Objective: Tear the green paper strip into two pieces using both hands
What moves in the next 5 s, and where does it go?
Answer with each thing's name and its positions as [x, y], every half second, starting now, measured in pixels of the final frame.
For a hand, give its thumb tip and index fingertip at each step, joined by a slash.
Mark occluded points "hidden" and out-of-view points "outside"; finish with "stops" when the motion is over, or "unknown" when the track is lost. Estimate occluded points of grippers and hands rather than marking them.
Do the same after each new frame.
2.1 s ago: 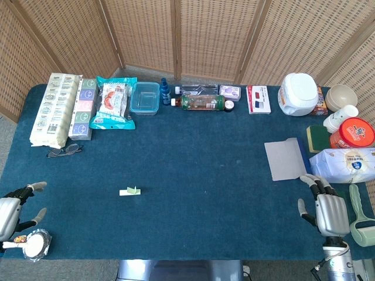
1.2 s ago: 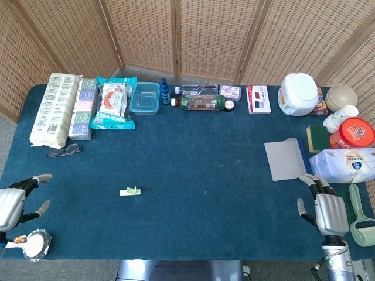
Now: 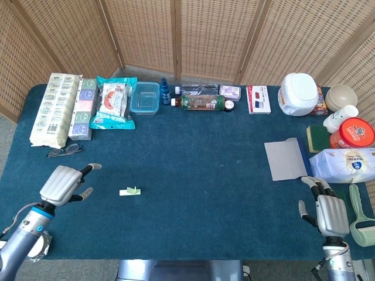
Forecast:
green paper strip: [130, 192] [130, 192] [130, 192] [130, 192] [130, 192] [130, 192] [130, 192] [130, 192] [130, 193] [128, 190] [125, 182]
curled green paper piece: [133, 191] [133, 191] [133, 191] [133, 191] [133, 191] [133, 191] [133, 191] [133, 191] [133, 191] [131, 189] [128, 182]
left robot hand: [92, 188]/[101, 167] [100, 191]/[107, 177] [105, 198]/[112, 179] [110, 198]/[116, 181] [117, 197]/[122, 184] [122, 197]/[126, 186] [124, 197]/[127, 187] [124, 198]/[127, 188] [125, 197]/[127, 189] [123, 193]/[125, 187] [119, 185]/[123, 177]
right robot hand: [301, 201]/[302, 178] [299, 201]/[301, 179] [301, 202]/[301, 179] [302, 203]/[304, 180] [304, 204]/[306, 181] [305, 205]/[307, 182] [306, 206]/[308, 183] [306, 206]/[308, 183] [306, 206]/[308, 183] [305, 205]/[307, 181] [295, 202]/[297, 178]

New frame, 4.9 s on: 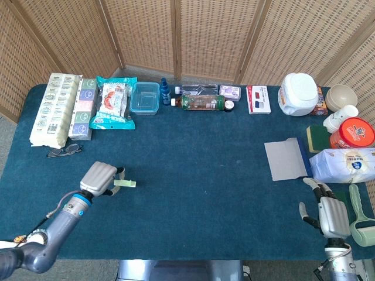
green paper strip: [125, 183] [128, 175] [139, 172] [153, 173] [158, 173] [162, 176] [167, 178] [169, 179] stops
curled green paper piece: [128, 183] [131, 176] [142, 173] [156, 175] [161, 175] [166, 177] [170, 180] [172, 181] stops
left robot hand: [119, 187]/[122, 179] [121, 176]/[125, 170] [133, 172]/[137, 166] [147, 172]/[151, 167] [152, 172]/[156, 168] [157, 174]/[161, 170] [161, 177]/[166, 172] [163, 178]/[168, 173] stops
right robot hand: [302, 203]/[304, 179] [270, 199]/[270, 173] [239, 196]/[237, 168] [216, 192]/[212, 164] [202, 189]/[196, 171] [195, 187]/[189, 173] [188, 187]/[181, 173] [182, 191]/[176, 176] [182, 191]/[176, 178] [179, 191]/[172, 174] [177, 191]/[170, 177]

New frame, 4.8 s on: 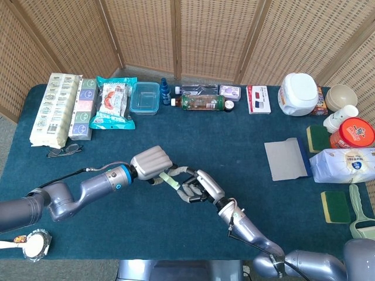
green paper strip: [169, 181] [169, 180] [169, 180] [168, 181] [168, 183] [166, 183] [162, 183] [155, 181] [142, 174] [143, 171] [146, 172]
curled green paper piece: [173, 183] [173, 182] [173, 183] [175, 186] [176, 187] [175, 187] [174, 187] [177, 187] [192, 185] [189, 182] [187, 182]
left robot hand: [163, 180]/[168, 175] [163, 179]/[168, 174] [163, 179]/[168, 174] [163, 180]/[167, 176] [162, 182]/[167, 178] [161, 182]/[165, 178] [157, 182]/[162, 178] [149, 181]/[154, 176] [137, 174]/[140, 169] [134, 170]/[141, 161] [126, 167]/[141, 148]
right robot hand: [178, 191]/[169, 174] [177, 190]/[172, 180] [176, 191]/[172, 183] [175, 191]/[173, 187] [175, 190]/[174, 188] [175, 190]/[175, 188] [176, 190]/[176, 187] [181, 189]/[181, 186] [196, 186]/[194, 179] [216, 180]/[211, 160] [230, 176]/[226, 152]

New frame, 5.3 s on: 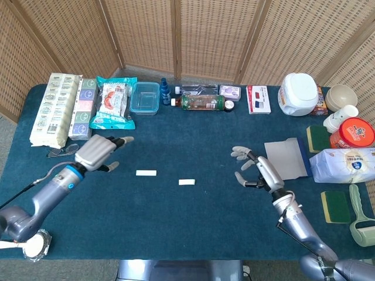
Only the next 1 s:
left robot hand: [118, 163]/[133, 139] [62, 174]/[67, 145] [29, 200]/[25, 169]
right robot hand: [236, 173]/[233, 149] [251, 170]/[249, 149] [285, 183]/[284, 163]

